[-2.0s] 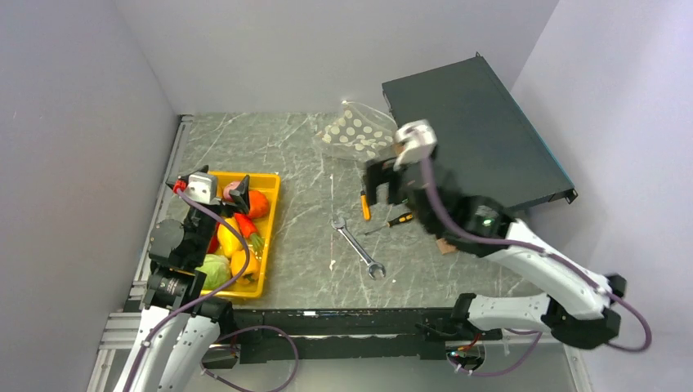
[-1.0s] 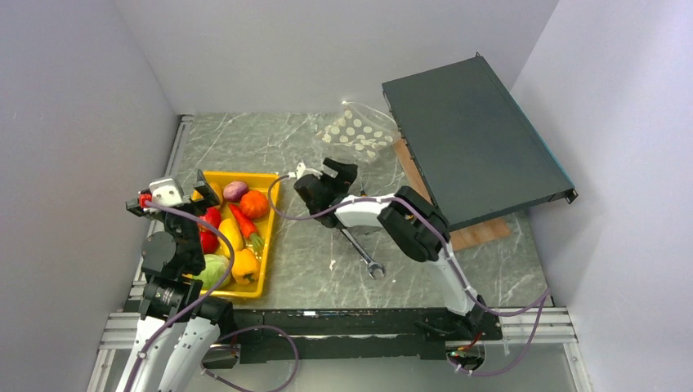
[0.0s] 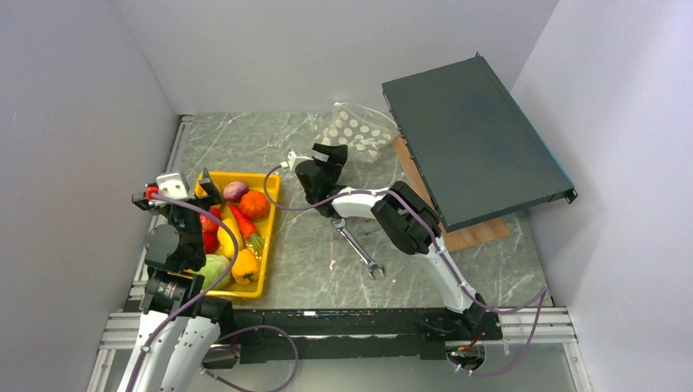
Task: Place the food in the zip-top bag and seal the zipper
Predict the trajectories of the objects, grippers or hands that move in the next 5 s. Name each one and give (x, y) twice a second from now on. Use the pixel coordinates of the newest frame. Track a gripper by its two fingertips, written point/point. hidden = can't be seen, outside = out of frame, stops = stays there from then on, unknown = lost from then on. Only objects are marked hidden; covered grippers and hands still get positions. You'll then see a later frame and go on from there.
clear dotted zip-top bag: (357, 131) (361, 131) (324, 178) (328, 203) (320, 212) (318, 210) (313, 194) (317, 198) (316, 204) (317, 206) (322, 207)
robot's left gripper: (162, 177)/(204, 168) (172, 173)/(213, 167) (212, 159)/(249, 163) (250, 167)/(274, 167) (277, 188)/(298, 187) (295, 190)/(295, 190) (288, 178)/(288, 178) (298, 185)/(298, 185) (301, 187)/(301, 187) (304, 191)/(304, 191) (296, 185)/(311, 211)
robot's right gripper: (336, 167)/(345, 147) (355, 155)/(362, 141) (329, 195)/(329, 195) (342, 228)/(342, 228) (345, 230)/(345, 230) (337, 241)/(345, 234) (336, 225)/(364, 211) (336, 170)/(365, 183) (330, 150)/(357, 164) (332, 160)/(346, 166) (339, 162)/(339, 162)

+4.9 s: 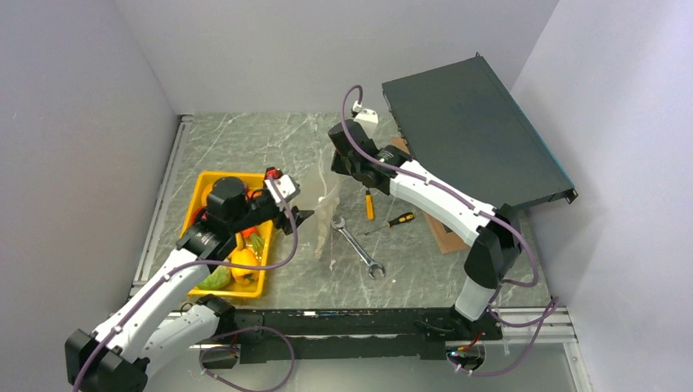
clear dotted zip-top bag: (322, 206) (325, 218) (333, 223) (329, 229) (321, 231) (322, 236) (327, 238) stops
robot's left gripper: (298, 186)/(313, 211) (280, 172)/(301, 188) (283, 212)/(300, 205) (301, 222)/(314, 212) (285, 227)/(287, 226) (281, 237)/(285, 236) (242, 240)/(271, 234) (215, 257)/(249, 247) (221, 269)/(251, 254) (232, 270)/(258, 257) (230, 271)/(258, 257)
robot's right gripper: (339, 161)/(339, 161) (325, 184)/(325, 183) (321, 201)/(322, 201) (313, 209)/(313, 209) (321, 205)/(321, 205) (326, 208)/(326, 208) (326, 213)/(326, 213) (326, 214)/(326, 213) stops

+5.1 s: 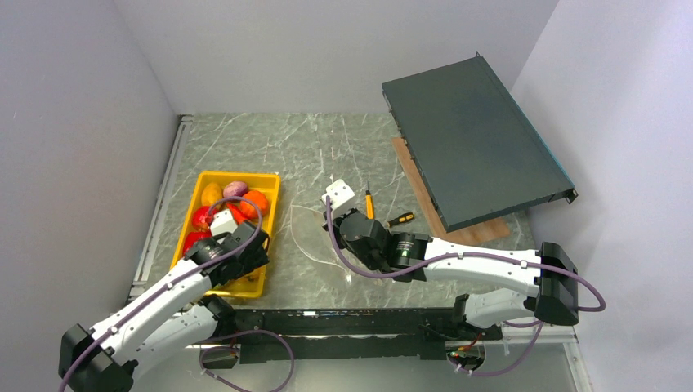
clear dotted zip-top bag: (329, 241) (329, 242) (327, 243) (324, 244) (322, 244) (322, 249) (322, 248) (313, 246) (309, 251) (304, 255) (311, 250)
yellow bell pepper: (245, 265) (245, 265) (270, 236) (299, 235) (300, 237) (312, 247) (330, 253) (323, 253) (326, 260) (321, 266) (323, 260)
robot's left gripper: (229, 272)/(258, 259) (232, 271)/(251, 262) (250, 243)/(262, 237) (291, 243)/(301, 237) (290, 248)/(300, 241) (281, 247)/(293, 236) (261, 250)/(274, 237) (279, 259)/(292, 246) (282, 249)/(283, 248) (283, 251)/(284, 250) (273, 244)/(277, 243)
robot's right gripper: (327, 219)/(327, 218) (326, 221)/(326, 220) (322, 223)/(322, 223) (318, 220)/(319, 220) (314, 220)/(314, 219) (309, 223)/(310, 223) (309, 224)/(309, 224) (303, 217)/(303, 217) (314, 228)/(322, 221) (304, 248)/(314, 237) (324, 233)/(324, 233)

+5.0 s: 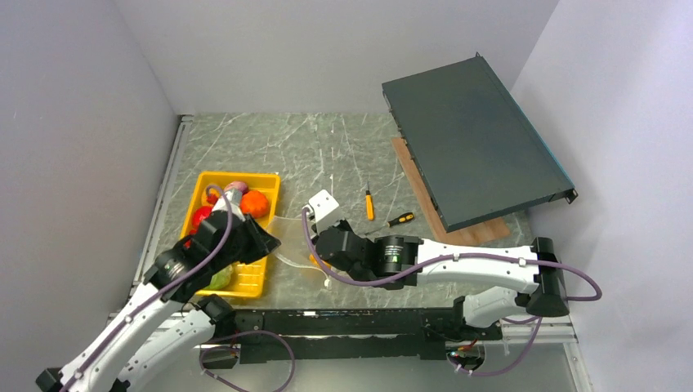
green cabbage: (213, 273) (213, 273) (213, 273) (213, 273) (213, 273) (213, 273) (212, 272) (209, 243) (251, 228) (283, 232) (296, 235)
robot's left gripper: (274, 243)/(279, 242) (256, 251)/(284, 246) (211, 266)/(244, 249) (195, 269)/(226, 247) (194, 277)/(220, 252) (197, 283)/(220, 256) (203, 277)/(215, 262) (202, 244)/(207, 238) (249, 228)/(256, 225) (278, 235)/(283, 232) (282, 236)/(299, 229)

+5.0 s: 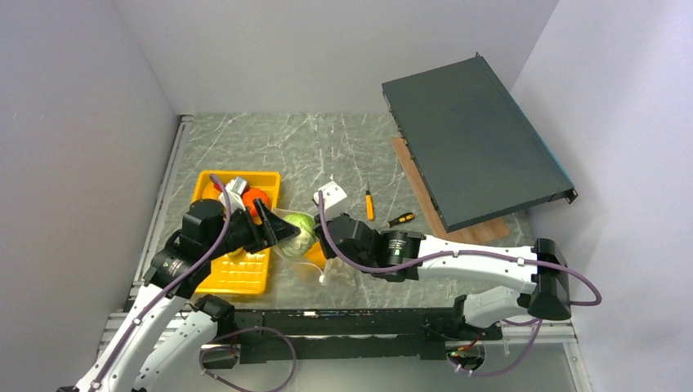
yellow bell pepper: (318, 254) (328, 258) (339, 270) (319, 273) (316, 274) (342, 271) stops
green cabbage: (297, 235) (299, 248) (311, 250) (303, 245) (310, 243) (325, 247) stops
robot's left gripper: (282, 236)/(298, 230) (268, 240)/(288, 233) (267, 257)/(286, 250) (278, 241)/(279, 241) (273, 220)/(279, 219) (236, 236)/(265, 229) (217, 244)/(247, 227) (241, 230)/(256, 218) (244, 235)/(259, 220) (245, 233)/(253, 226) (245, 227)/(255, 221)

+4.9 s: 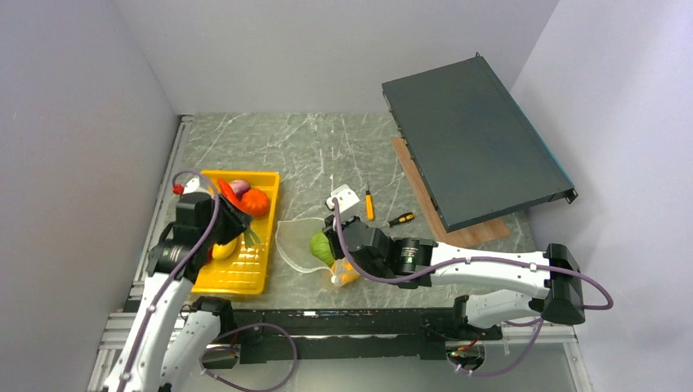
clear dotted zip-top bag: (316, 249) (314, 250) (309, 245) (305, 241) (302, 240) (300, 240) (294, 241) stops
yellow bell pepper: (344, 272) (338, 271) (333, 264) (329, 261) (327, 261) (324, 261) (318, 263) (308, 267) (307, 269) (312, 267) (313, 266)
green cabbage: (327, 247) (315, 247) (312, 241) (310, 237) (307, 235) (305, 234) (297, 238) stops
orange carrot with green top: (238, 210) (254, 226) (272, 241) (280, 247) (281, 246) (282, 245) (277, 238) (273, 234) (275, 245) stops
robot's left gripper: (241, 224)/(250, 218) (263, 244)/(269, 241) (277, 256)/(280, 252) (287, 257)/(287, 251) (279, 263)/(279, 258) (288, 260)/(287, 252) (283, 244)/(280, 234) (278, 240)/(278, 229) (278, 250)/(279, 223) (261, 256)/(266, 233) (257, 256)/(259, 246)
robot's right gripper: (324, 229)/(324, 229) (321, 224)/(321, 224) (314, 213)/(314, 213) (309, 213)/(310, 213) (308, 210)/(308, 210) (303, 209)/(303, 209) (294, 222)/(294, 221) (287, 224)/(287, 224) (283, 227)/(284, 227) (289, 222)/(289, 222) (289, 222)/(289, 221)

